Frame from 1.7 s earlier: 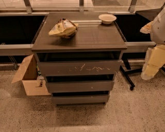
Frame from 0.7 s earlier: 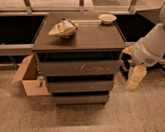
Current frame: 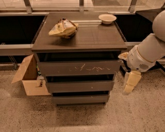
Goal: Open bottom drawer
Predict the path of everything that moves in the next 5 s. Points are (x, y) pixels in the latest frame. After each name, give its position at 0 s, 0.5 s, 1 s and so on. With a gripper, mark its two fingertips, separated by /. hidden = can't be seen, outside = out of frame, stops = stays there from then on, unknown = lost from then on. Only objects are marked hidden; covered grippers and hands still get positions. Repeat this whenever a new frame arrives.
robot gripper: (119, 57)/(125, 94) (113, 62)/(121, 98) (107, 68)/(117, 102) (105, 70)/(115, 104) (101, 74)/(112, 107) (98, 79)/(109, 111) (96, 84)/(107, 113) (96, 85)/(106, 114) (97, 86)/(107, 113) (98, 84)/(109, 111) (99, 83)/(109, 109)

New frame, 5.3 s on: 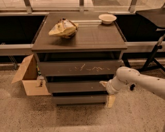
robot gripper: (100, 82)/(109, 108) (100, 82)/(108, 107) (99, 84)/(107, 109) (97, 88)/(105, 111) (95, 91)/(104, 113) (96, 94)/(103, 116) (96, 98)/(102, 120) (96, 98)/(102, 119) (97, 96)/(102, 117) (98, 95)/(102, 115) (98, 94)/(102, 114)

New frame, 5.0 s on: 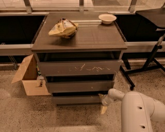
grey drawer: (80, 98) (80, 98) (80, 98) (80, 99) (80, 100) (80, 101) stops
robot gripper: (98, 94)/(102, 114) (99, 93)/(102, 113) (99, 93)/(102, 112) (98, 95)/(100, 109) (97, 98)/(98, 106) (96, 100)/(97, 105) (96, 101)/(97, 106) (96, 101)/(97, 106) (96, 99)/(98, 108) (97, 95)/(100, 112) (96, 94)/(100, 115)

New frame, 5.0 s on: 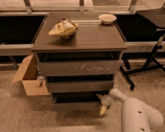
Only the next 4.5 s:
grey drawer: (80, 102) (80, 102) (80, 103) (81, 105) (81, 106) (81, 108) stops
robot gripper: (96, 94)/(100, 115) (95, 99)/(100, 118) (95, 102)/(97, 119) (94, 106)/(96, 118) (94, 110)/(96, 117) (94, 113)/(95, 118) (94, 115)/(95, 120) (93, 115)/(95, 120) (93, 112)/(97, 123) (93, 107)/(100, 127)

